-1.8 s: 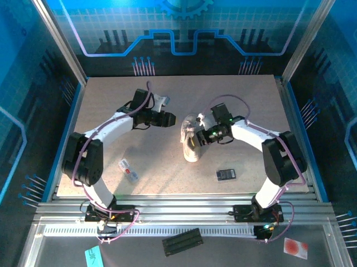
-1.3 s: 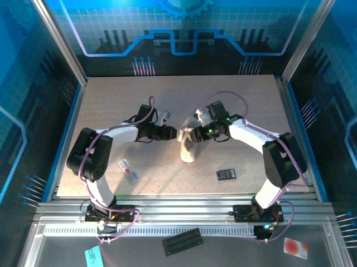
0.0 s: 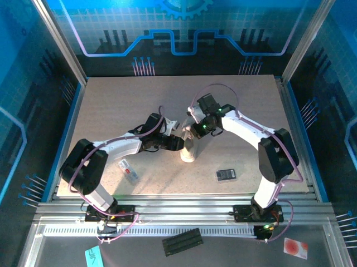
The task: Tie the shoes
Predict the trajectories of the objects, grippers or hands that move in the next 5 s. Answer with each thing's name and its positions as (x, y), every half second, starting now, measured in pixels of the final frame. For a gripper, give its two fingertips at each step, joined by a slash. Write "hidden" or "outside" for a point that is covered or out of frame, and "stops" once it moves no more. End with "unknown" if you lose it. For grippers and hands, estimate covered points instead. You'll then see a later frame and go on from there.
white shoelace: (188, 131) (188, 131) (187, 131) (187, 131) (188, 131) (188, 131) (184, 131) (182, 131) stops
robot's left gripper: (179, 144)/(184, 145) (167, 133)/(173, 133) (169, 132)/(173, 131) (177, 132)/(180, 132) (179, 139)/(182, 139) (172, 139)/(176, 139) (184, 154)/(189, 155) (195, 151)/(200, 153) (161, 121)/(166, 121) (166, 127)/(170, 127) (166, 125)/(169, 125)
robot's right gripper: (194, 133)/(195, 133) (203, 136)/(209, 132) (197, 135)/(203, 134) (197, 132)/(203, 131) (201, 132)/(208, 131) (203, 138)/(210, 138) (196, 128)/(201, 129) (194, 123)/(199, 124) (206, 121)/(213, 121) (197, 132)/(205, 131) (171, 131)/(180, 128)

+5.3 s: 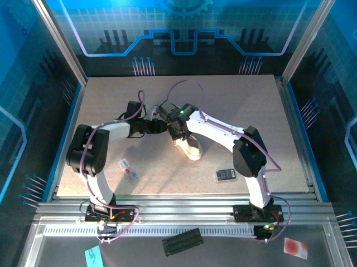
robot's left gripper: (165, 128)/(168, 127) (165, 129)/(168, 129) (165, 128)/(168, 129) (166, 128)/(169, 128) (167, 124)/(170, 126) (167, 105)/(169, 112) (175, 117)/(175, 125) (179, 122)/(178, 129) (180, 122)/(179, 129) (181, 123)/(180, 129) (181, 126)/(181, 126)
robot's right gripper: (177, 134)/(187, 130) (180, 133)/(189, 128) (186, 132)/(195, 128) (188, 132)/(193, 130) (189, 130)/(191, 130) stops

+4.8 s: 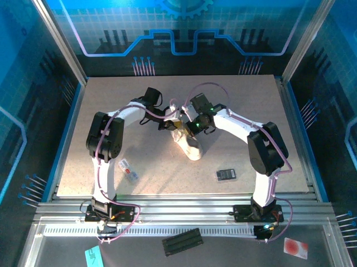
robot's left gripper: (181, 124)/(181, 127) (180, 126)/(180, 126) (180, 126)/(180, 126) (180, 123)/(180, 123) (180, 124)/(180, 124) (179, 131)/(179, 131) (180, 132)/(180, 132) (183, 132)/(183, 132) (180, 133)/(180, 133) (177, 135)/(177, 135) (174, 138)/(174, 138)
robot's right gripper: (188, 130)/(189, 130) (189, 130)/(194, 127) (183, 135)/(190, 131) (170, 141)/(179, 137) (181, 134)/(191, 133) (184, 134)/(194, 134) (177, 139)/(186, 140) (179, 138)/(184, 139) (181, 136)/(181, 136) (192, 135)/(192, 135) (195, 132)/(195, 132)

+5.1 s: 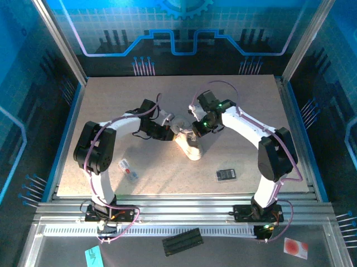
robot's left gripper: (175, 139)/(175, 139) (174, 143)/(174, 143) (174, 144)/(174, 144) (176, 143)/(176, 143) (177, 143)/(177, 143) (177, 143)/(178, 143) (178, 141)/(178, 141) (175, 139)/(179, 140) (171, 141)/(176, 143) (177, 139)/(182, 140) (176, 137)/(181, 137)
robot's right gripper: (196, 133)/(196, 133) (198, 137)/(198, 137) (199, 133)/(199, 133) (198, 126)/(199, 126) (198, 126)/(204, 121) (184, 121)/(189, 121) (182, 124)/(187, 125) (183, 125)/(185, 125) (184, 126)/(184, 126) stops

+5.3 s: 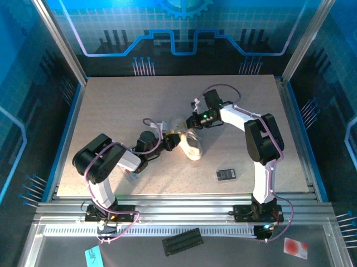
robot's left gripper: (177, 134)/(180, 135) (178, 136)/(178, 136) (176, 136)/(176, 136) (177, 140)/(177, 140) (177, 138)/(177, 138) (173, 143)/(173, 143) (171, 144)/(173, 146) (174, 132)/(177, 136) (179, 129)/(182, 133) (180, 132)/(180, 132) (177, 136)/(177, 136)
robot's right gripper: (186, 127)/(186, 127) (186, 127)/(186, 127) (187, 122)/(187, 122) (188, 121)/(188, 121) (189, 117)/(189, 117) (190, 117)/(190, 117) stops

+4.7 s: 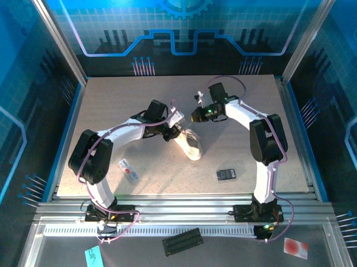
robot's left gripper: (179, 133)/(179, 133) (177, 136)/(177, 136) (175, 139)/(175, 139) (175, 141)/(177, 143) (164, 127)/(169, 131) (172, 120)/(175, 128) (175, 119)/(176, 129) (180, 127)/(179, 134) (177, 133)/(177, 133) stops
robot's right gripper: (192, 119)/(192, 119) (192, 117)/(192, 117) (192, 121)/(192, 121) (191, 113)/(196, 112) (189, 138)/(196, 134) (190, 142)/(193, 140) (194, 133)/(194, 133) (199, 121)/(199, 121) (199, 127)/(199, 127) (199, 125)/(199, 124) (196, 127)/(201, 124)

